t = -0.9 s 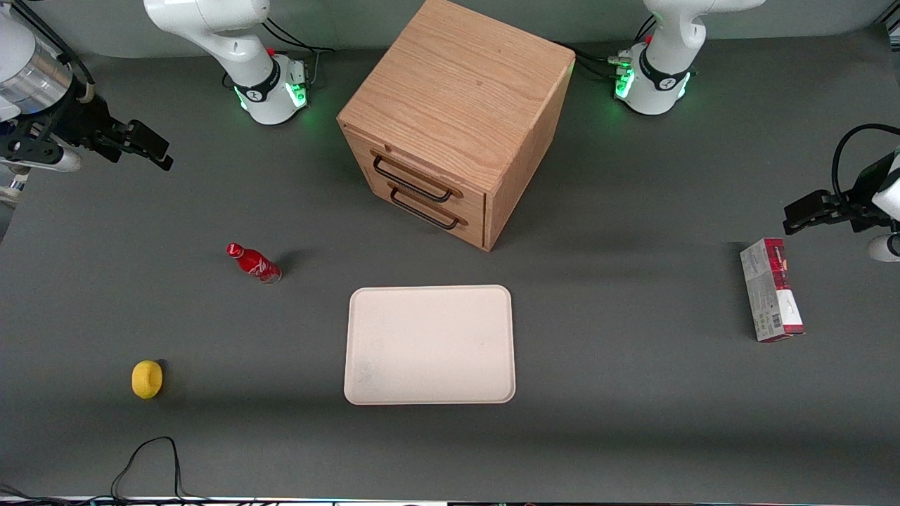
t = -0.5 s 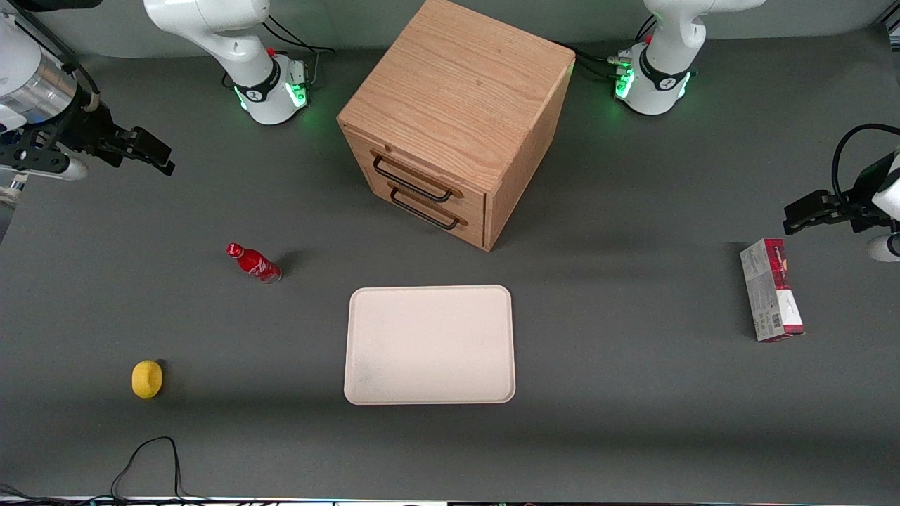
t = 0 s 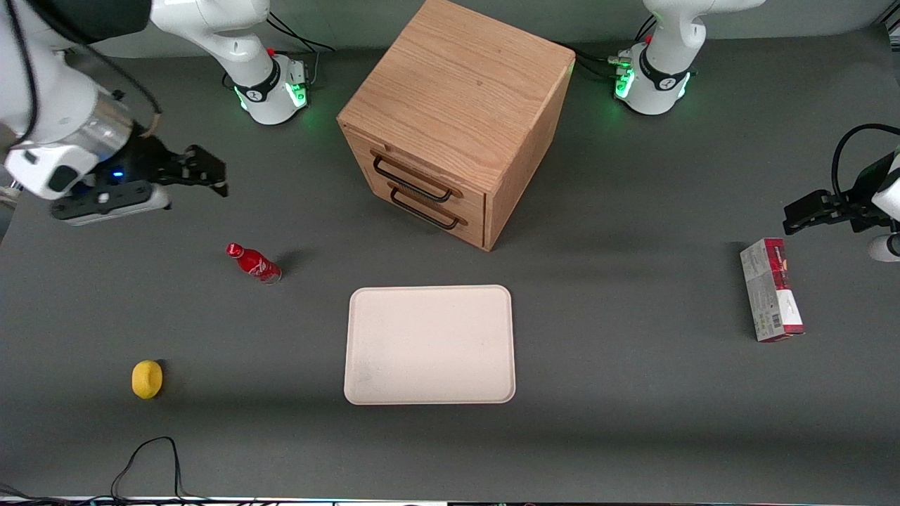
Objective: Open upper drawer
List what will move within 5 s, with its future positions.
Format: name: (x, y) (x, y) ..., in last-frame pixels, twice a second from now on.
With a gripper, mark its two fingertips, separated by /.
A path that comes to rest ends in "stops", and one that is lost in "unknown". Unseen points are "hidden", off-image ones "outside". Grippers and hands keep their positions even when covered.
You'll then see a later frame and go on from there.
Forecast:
wooden upper drawer with black handle: (444, 128) (444, 128) (444, 128) (444, 128) (444, 128) (444, 128) (439, 138) (419, 170) (401, 198) (391, 214) (387, 219)
gripper: (169, 203)/(221, 192) (243, 191)/(293, 166) (320, 168)/(358, 133) (376, 195)/(402, 155) (388, 216)/(408, 175) (392, 219)/(411, 179) (387, 233)/(406, 194) (356, 265)/(379, 226) (327, 299)/(354, 260) (300, 320)/(330, 281) (217, 339)/(263, 300)

